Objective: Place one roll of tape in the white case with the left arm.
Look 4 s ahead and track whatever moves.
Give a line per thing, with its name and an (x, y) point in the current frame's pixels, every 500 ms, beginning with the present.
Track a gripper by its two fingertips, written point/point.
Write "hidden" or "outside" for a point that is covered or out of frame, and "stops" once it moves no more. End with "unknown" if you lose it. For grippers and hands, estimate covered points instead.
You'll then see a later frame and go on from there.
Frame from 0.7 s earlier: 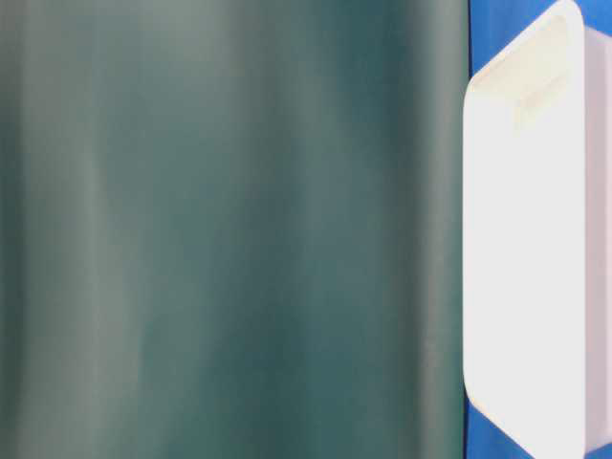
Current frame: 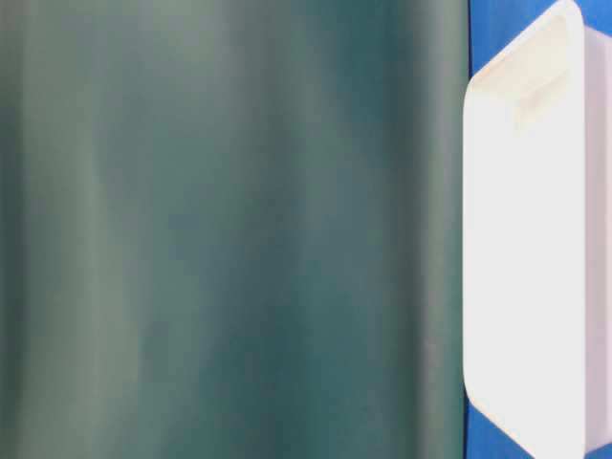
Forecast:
red tape roll: hidden hidden hidden hidden hidden (576, 202) (477, 227) (493, 243) (538, 255)
black robot gripper: outside outside (503, 236)/(572, 277) outside outside (585, 208)/(610, 216) (495, 226)/(513, 227) (508, 240)/(524, 237) (549, 251)/(564, 247)

